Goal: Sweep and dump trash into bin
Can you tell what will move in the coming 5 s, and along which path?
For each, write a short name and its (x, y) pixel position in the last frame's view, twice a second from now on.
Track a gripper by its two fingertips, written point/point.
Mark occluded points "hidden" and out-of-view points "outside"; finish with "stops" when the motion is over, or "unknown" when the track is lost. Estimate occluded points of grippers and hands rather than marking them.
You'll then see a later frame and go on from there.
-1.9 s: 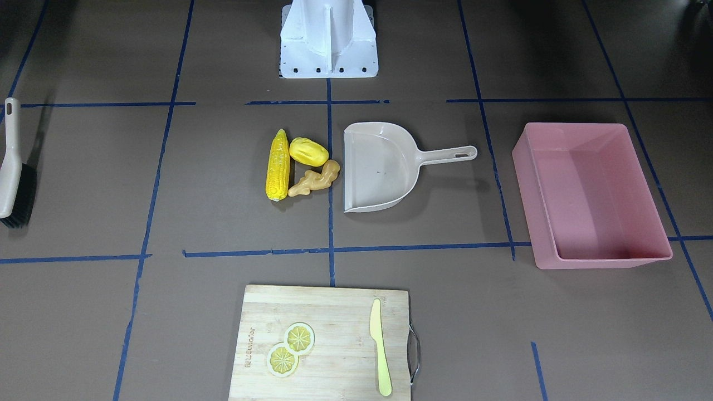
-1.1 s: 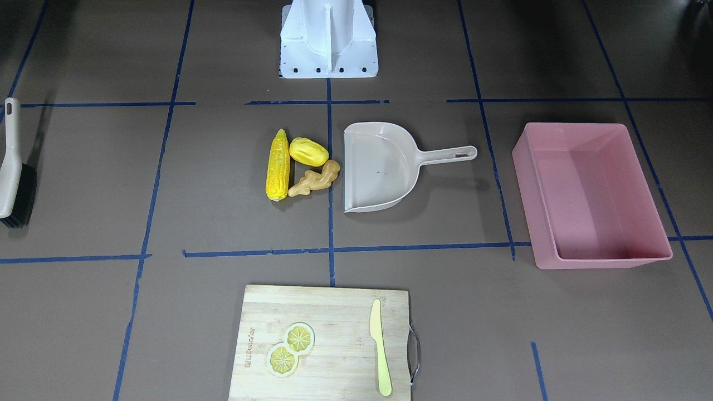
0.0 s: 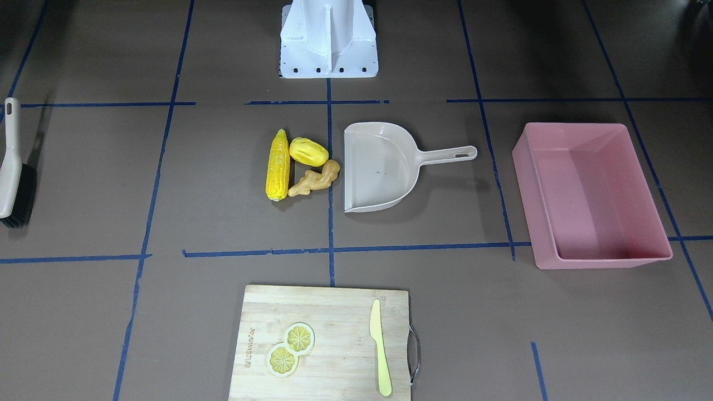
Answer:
white brush with black bristles: (14, 176) (14, 176) (14, 176) (14, 176) (15, 176) (16, 176) (19, 176) (23, 176) (28, 176) stops
robot's left gripper: outside outside outside outside outside outside outside outside (674, 178)/(629, 147) (517, 170)/(497, 133) (454, 158)/(446, 121)
robot's right gripper: outside outside outside (21, 141)/outside (42, 148)/(3, 154) (42, 150)/(21, 153) (38, 151)/(28, 152) (47, 149)/(36, 151) stops

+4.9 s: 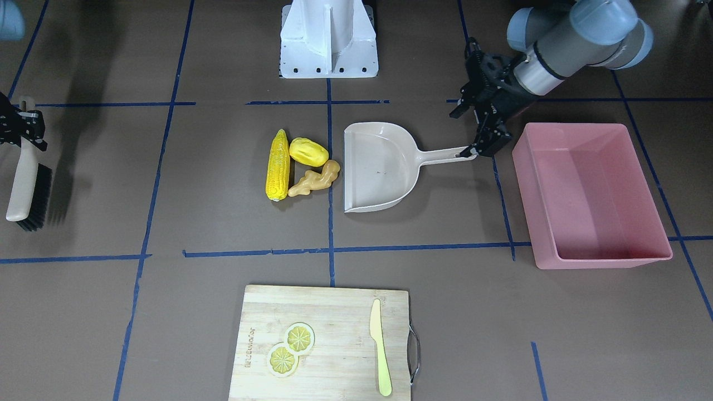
white brush with black bristles: (29, 176) (29, 176) (29, 176) (28, 176) (27, 176) (27, 176) (27, 176) (27, 176) (28, 176) (29, 176) (59, 169)
yellow corn cob: (277, 166) (277, 166) (277, 166) (277, 166) (277, 166) (271, 166) (261, 166) stops
robot's left gripper: (463, 158)/(453, 121) (445, 165)/(438, 130) (438, 176)/(431, 142) (430, 175)/(425, 142) (424, 171)/(420, 146) (417, 172)/(415, 160) (430, 181)/(427, 168) (436, 170)/(433, 157) (424, 158)/(423, 146) (420, 159)/(417, 148) (416, 164)/(412, 152)
robot's right gripper: (52, 150)/(41, 152) (52, 150)/(41, 152) (52, 150)/(41, 152) (52, 150)/(40, 152) (51, 150)/(40, 152) (50, 150)/(39, 152) (50, 150)/(39, 152) (51, 150)/(40, 152) (51, 149)/(40, 152) (52, 149)/(41, 151) (72, 144)/(61, 146)

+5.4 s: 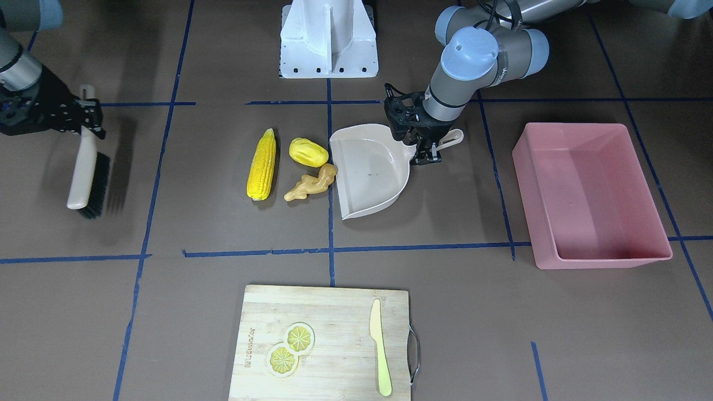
white brush with black bristles: (88, 163) (151, 158) (209, 154) (266, 151) (309, 150) (327, 150) (335, 149) (342, 148) (336, 143) (330, 139) (324, 136)
yellow corn cob: (262, 166) (262, 166) (283, 165) (306, 164) (332, 163) (354, 161) (360, 161) (366, 160) (363, 159) (360, 157) (358, 156)
yellow oval toy vegetable: (309, 151) (309, 151) (321, 151) (336, 150) (353, 148) (371, 148) (378, 150) stops
tan ginger root: (312, 184) (312, 184) (319, 189) (327, 196) (346, 199) (372, 197) stops
robot's right gripper: (112, 135)/(102, 137) (168, 128)/(158, 130) (239, 119)/(230, 121) (297, 119)/(288, 120) (327, 116)/(318, 118) (343, 115)/(334, 117) (354, 114)/(345, 116) (357, 112)/(348, 114) (357, 110)/(347, 112) (346, 102)/(337, 104) (339, 104)/(329, 106)

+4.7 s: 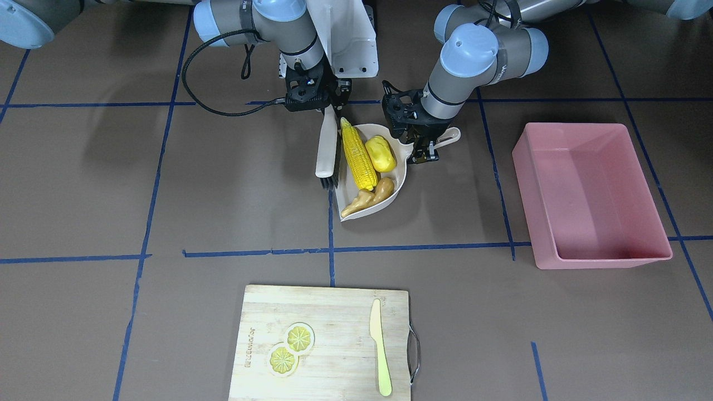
white brush with black bristles: (328, 137) (320, 135) (311, 134) (299, 135) (283, 137) (273, 139) (271, 140) stops
beige dustpan: (375, 166) (375, 166) (373, 166) (369, 165) (367, 165) (395, 173) (446, 189) (498, 204) (548, 215) (596, 221) (644, 228)
yellow corn cob: (359, 156) (357, 157) (352, 157) (344, 157) (341, 156) (368, 163) (417, 177) (467, 192) (516, 203) (567, 209) (617, 216)
yellow oval toy vegetable: (380, 154) (380, 154) (377, 154) (373, 154) (373, 152) (401, 158) (451, 170) (501, 182) (550, 192) (600, 200) (649, 207)
tan ginger root: (370, 197) (368, 199) (362, 200) (354, 201) (352, 202) (384, 212) (443, 228) (501, 245) (556, 256) (607, 261) (659, 267)
robot's left gripper: (410, 164)/(406, 153) (411, 165)/(407, 153) (408, 165)/(405, 153) (404, 165)/(400, 153) (404, 164)/(400, 151) (421, 167)/(415, 154) (463, 174)/(456, 160) (531, 191)/(523, 175) (605, 214)/(595, 198) (673, 221)/(663, 205) (711, 229)/(699, 213)
robot's right gripper: (342, 102)/(332, 104) (336, 102)/(326, 104) (318, 98)/(308, 99) (303, 103)/(293, 105) (286, 108)/(275, 109) (283, 109)/(272, 110) stops

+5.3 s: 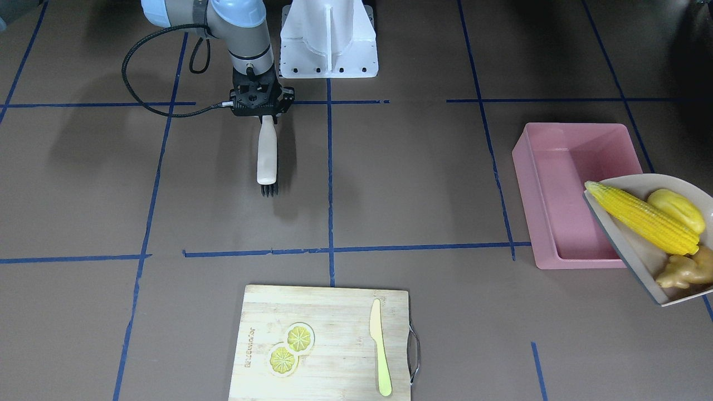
beige dustpan: (671, 232) (677, 231) (684, 230) (690, 225) (695, 217) (700, 209) (699, 203) (694, 198) (679, 201) (653, 204) (563, 199)
yellow corn cob: (645, 219) (649, 219) (653, 218) (648, 216) (633, 212) (619, 209) (608, 219) (598, 233) (595, 238) stops
yellow oval toy vegetable: (676, 212) (682, 212) (687, 212) (685, 206) (675, 194) (666, 182) (635, 189) (597, 204) (587, 206) stops
tan ginger root: (687, 270) (685, 266) (683, 262) (675, 256) (661, 248) (648, 240) (619, 241) (584, 247) (576, 249) stops
robot's left gripper: outside outside outside outside outside outside outside outside outside outside (621, 200)/(613, 184)

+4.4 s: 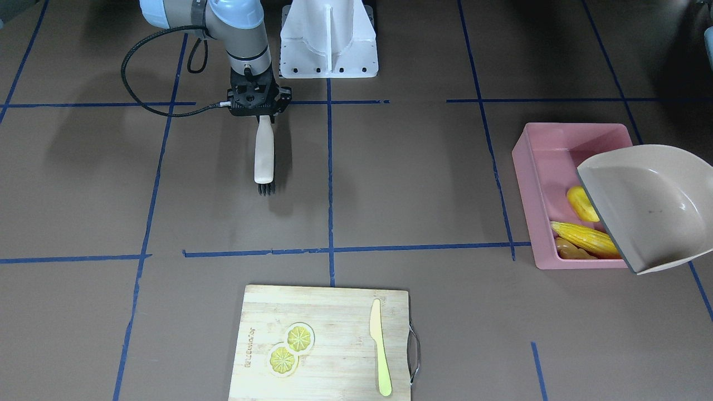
beige dustpan: (663, 205) (573, 200) (492, 192) (431, 181) (396, 170) (379, 165) (375, 164) stops
robot's left gripper: outside (637, 200)/(627, 184) (522, 194)/(517, 179) (451, 180)/(448, 168) (417, 168)/(414, 156) (405, 168)/(402, 148) (406, 169)/(402, 143) (425, 169)/(416, 135) (500, 196)/(477, 161) (612, 212)/(571, 181) outside/(671, 176)

